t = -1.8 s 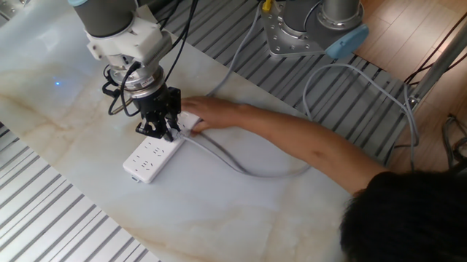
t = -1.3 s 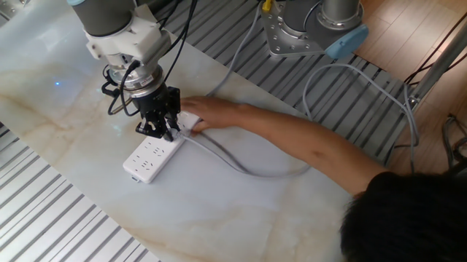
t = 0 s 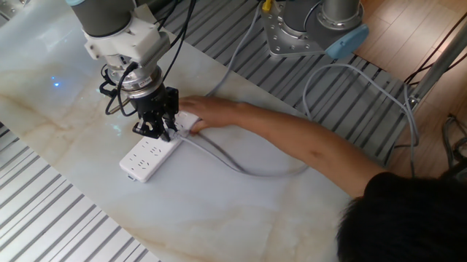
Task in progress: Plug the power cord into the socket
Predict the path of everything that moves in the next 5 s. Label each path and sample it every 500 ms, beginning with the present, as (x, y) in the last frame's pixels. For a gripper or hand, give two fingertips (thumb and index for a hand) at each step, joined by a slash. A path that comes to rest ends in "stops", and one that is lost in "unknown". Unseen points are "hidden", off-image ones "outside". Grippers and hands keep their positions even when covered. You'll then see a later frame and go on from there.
white power strip: (161, 142) (161, 142) (162, 142) (162, 142) (161, 142) (161, 142) (161, 142) (162, 142) (162, 142) (162, 142) (170, 135)
human hand: (190, 132)/(178, 106) (191, 132)/(178, 106) (192, 133)/(178, 107) (192, 133)/(178, 107) (191, 133)/(178, 107) (191, 133)/(178, 107) (191, 133)/(178, 107) (192, 134)/(178, 107) (191, 134)/(178, 108) (191, 133)/(178, 107) (200, 126)/(181, 100)

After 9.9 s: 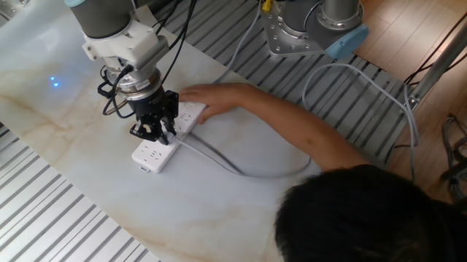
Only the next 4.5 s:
white power strip: (169, 133) (169, 133) (167, 133) (166, 132) (165, 132) (164, 132) (161, 129) stops
grey power cord plug: (170, 138) (170, 138) (168, 138) (167, 139) (167, 139) (166, 139) (159, 137) (156, 136) stops
human hand: (199, 122)/(178, 98) (198, 122)/(178, 98) (200, 122)/(180, 91) (200, 122)/(183, 91) (200, 122)/(186, 91) (200, 122)/(188, 92) (200, 122)/(188, 91) (200, 121)/(190, 92) (207, 126)/(197, 100) (238, 163)/(228, 145)
gripper: (171, 139)/(171, 139) (171, 139)/(171, 139) (168, 140)/(168, 140) (166, 140)/(166, 141) (165, 141)/(165, 141) (164, 141)/(164, 141) (170, 119)/(150, 144) (176, 108)/(159, 125) (181, 96)/(170, 99) (179, 104)/(178, 104)

